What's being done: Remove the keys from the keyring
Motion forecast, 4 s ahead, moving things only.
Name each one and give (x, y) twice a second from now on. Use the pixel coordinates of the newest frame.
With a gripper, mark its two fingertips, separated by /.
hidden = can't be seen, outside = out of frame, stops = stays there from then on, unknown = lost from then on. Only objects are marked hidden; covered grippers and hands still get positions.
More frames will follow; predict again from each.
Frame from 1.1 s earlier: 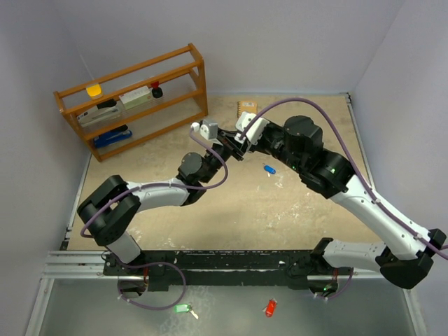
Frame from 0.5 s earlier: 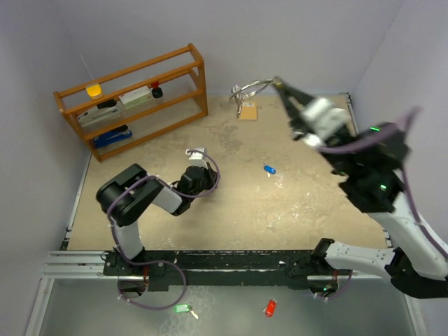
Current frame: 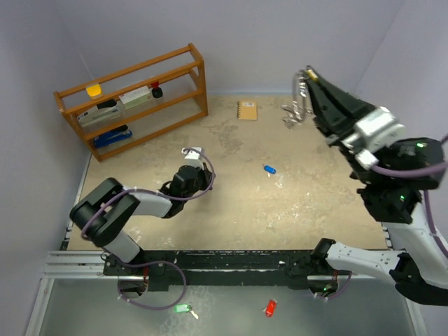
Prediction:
large metal keyring with keys: (299, 102) (257, 119) (259, 133) (249, 136) (244, 134) (236, 144) (238, 166) (234, 182) (227, 197)
robot's left gripper: (213, 174)/(214, 174) (203, 145)/(204, 146) (183, 133)/(190, 133) (163, 139)/(180, 139) (147, 146)/(169, 144) (146, 146)/(170, 142) (144, 148)/(168, 144) stops
robot's right gripper: (301, 65)/(302, 65) (258, 93)/(259, 92) (257, 108)/(258, 108) (251, 114)/(251, 113) (250, 122)/(251, 121) (244, 136)/(244, 136) (241, 159)/(242, 158) (224, 187)/(224, 186) (223, 189)/(226, 183)

